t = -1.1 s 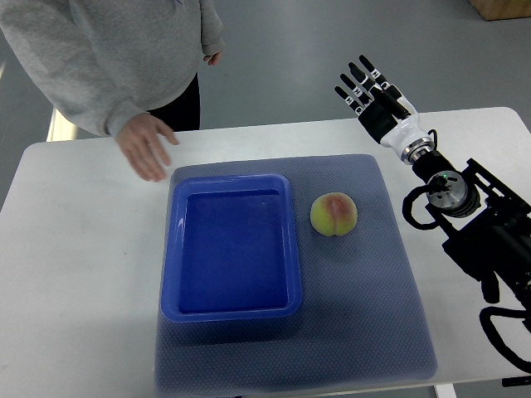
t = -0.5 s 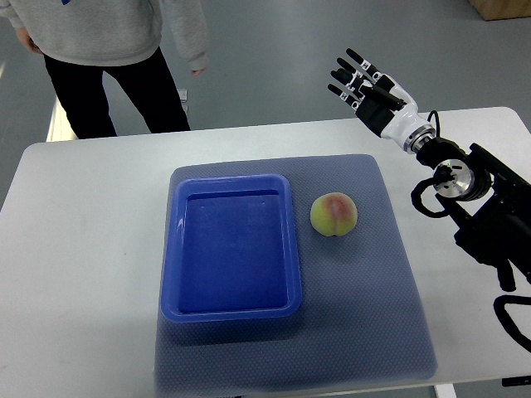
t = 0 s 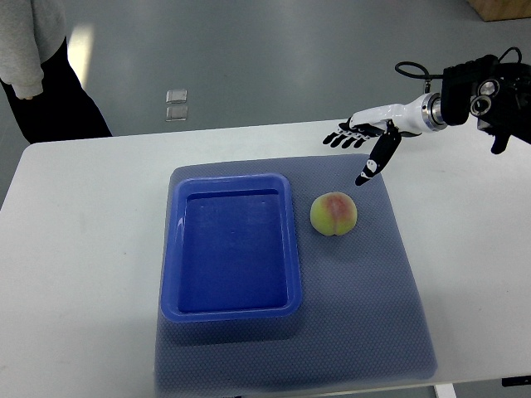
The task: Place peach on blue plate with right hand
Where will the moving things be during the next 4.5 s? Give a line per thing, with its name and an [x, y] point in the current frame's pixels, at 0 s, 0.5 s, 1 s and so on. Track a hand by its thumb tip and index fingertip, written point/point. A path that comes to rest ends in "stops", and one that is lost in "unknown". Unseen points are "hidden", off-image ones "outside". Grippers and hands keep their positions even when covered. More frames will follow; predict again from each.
yellow-red peach: [334, 214] [334, 214] [334, 214] [334, 211] [350, 124] [319, 101] [227, 193] [227, 227] [223, 235] [223, 235]
black and white robot hand: [358, 183]/[333, 146] [355, 205]/[326, 169] [348, 232]/[321, 194] [338, 229]/[316, 197] [354, 145]/[324, 110] [323, 125]/[292, 86] [230, 212]/[204, 180] [229, 246]/[205, 215] [268, 204]/[248, 161] [358, 82]/[347, 41]

